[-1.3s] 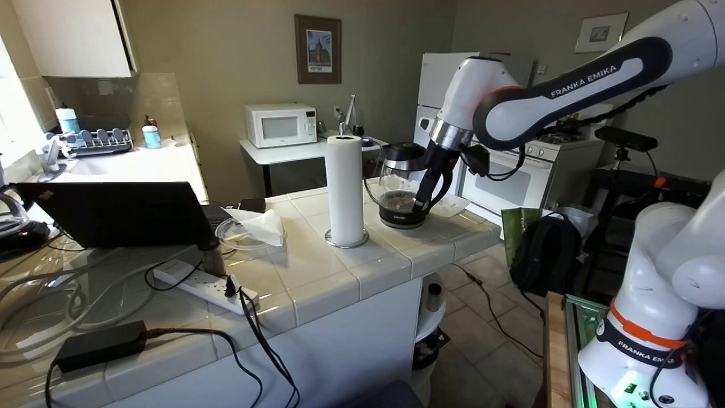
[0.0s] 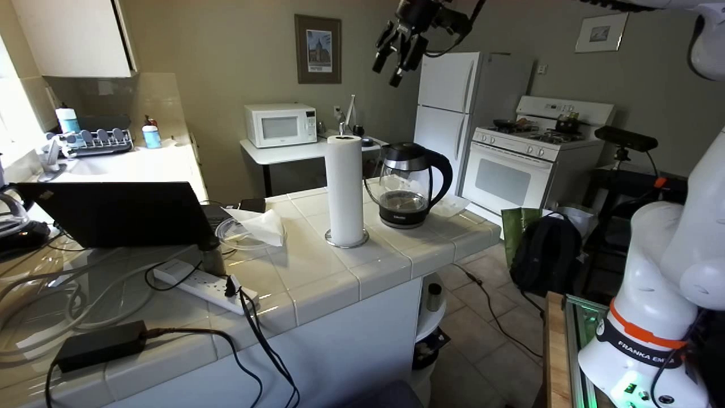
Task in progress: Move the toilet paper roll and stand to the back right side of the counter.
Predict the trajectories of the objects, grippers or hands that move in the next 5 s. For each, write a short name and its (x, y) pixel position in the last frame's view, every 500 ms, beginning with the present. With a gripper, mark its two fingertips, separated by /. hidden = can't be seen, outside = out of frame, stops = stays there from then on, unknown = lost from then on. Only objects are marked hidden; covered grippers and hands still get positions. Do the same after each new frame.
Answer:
gripper: (377, 73)/(393, 87) (374, 71)/(390, 85) (365, 77)/(377, 89) (344, 98)/(350, 107) (338, 119)/(340, 122) (338, 131)/(339, 133) (339, 134)/(339, 135) (342, 139)/(342, 139) stops

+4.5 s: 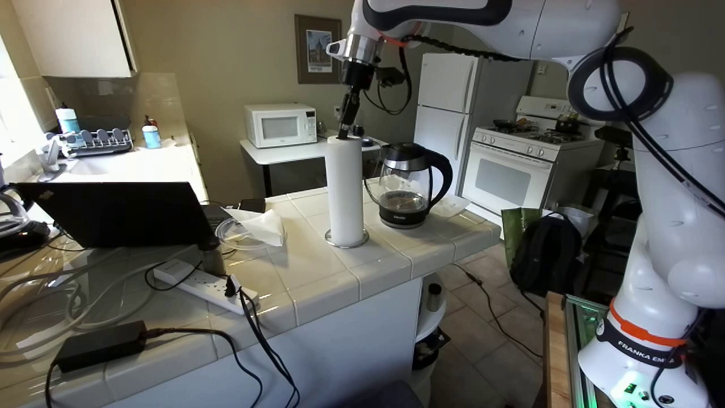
white paper roll on metal stand: (346, 190) (344, 193) (344, 193) (345, 193) (346, 193) (346, 193) (347, 193) (354, 185) (358, 162) (361, 132) (368, 105)
gripper: (343, 140)/(343, 140) (342, 142)/(343, 142) (342, 142)/(343, 142) (345, 143)/(345, 144) (348, 149)/(349, 150) (348, 150)/(349, 151) (349, 150)/(349, 151) (354, 146)/(354, 146) (360, 121)/(360, 121) (367, 88)/(367, 88) (378, 59)/(377, 59)

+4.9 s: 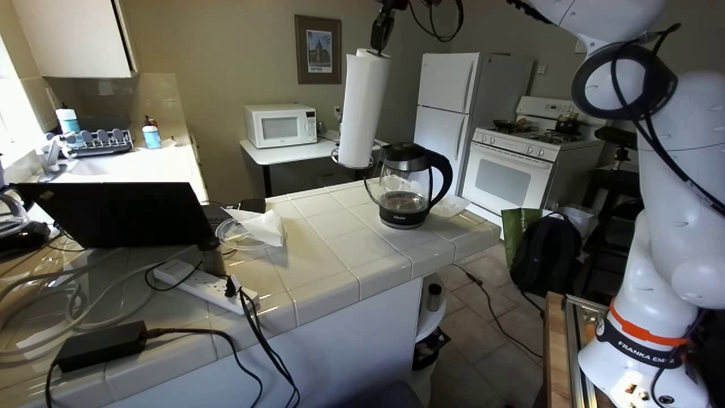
white paper roll on metal stand: (362, 110) (382, 94) (406, 93) (405, 97) (405, 114) (406, 135) (405, 137) (396, 139) (389, 145) (387, 149) (386, 151)
gripper: (374, 65)/(373, 66) (396, 51)/(396, 52) (421, 54)/(420, 54) (420, 56)/(420, 56) (419, 80)/(417, 80) (418, 104)/(417, 104) (417, 106)/(415, 106) (406, 108)/(405, 108) (398, 116)/(397, 116) (397, 119)/(396, 119) (395, 122)/(394, 122)

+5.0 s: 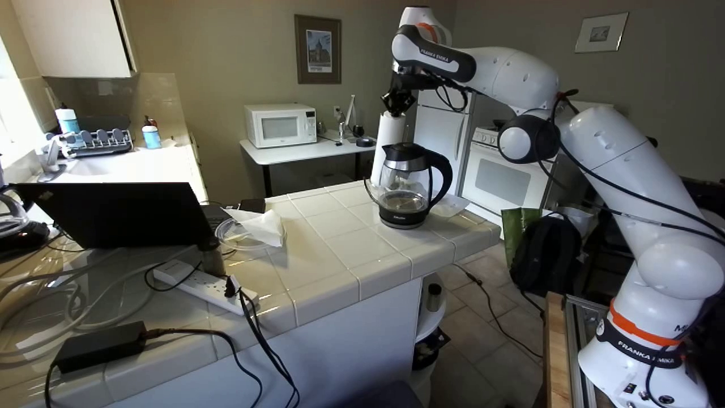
white paper roll on metal stand: (386, 151) (388, 153) (395, 157) stops
clear plastic bag: (443, 204) (446, 204) (457, 207) (464, 211) stops
gripper: (395, 122)/(394, 122) (396, 124)/(395, 124) (404, 127)/(403, 127) (407, 128)/(405, 129) (406, 129)/(405, 129) (407, 129)/(404, 129) (406, 129)/(405, 129) (407, 128)/(405, 129) (408, 126)/(406, 126) (409, 121)/(407, 122) (409, 117)/(409, 117)

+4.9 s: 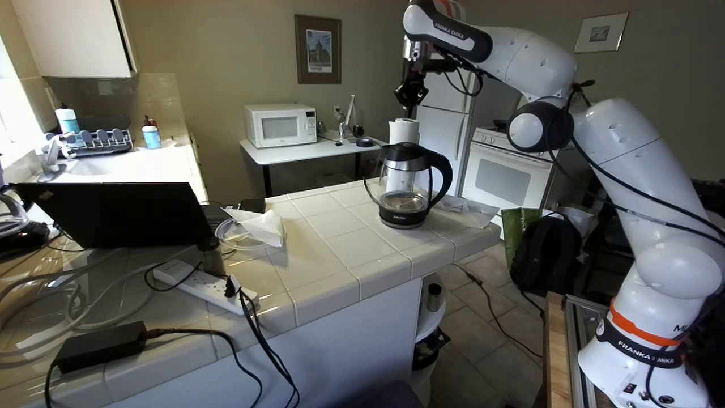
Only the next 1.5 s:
gripper: (409, 117)/(408, 118) (411, 104)/(410, 104) (420, 79)/(407, 79) (433, 75)/(410, 76)

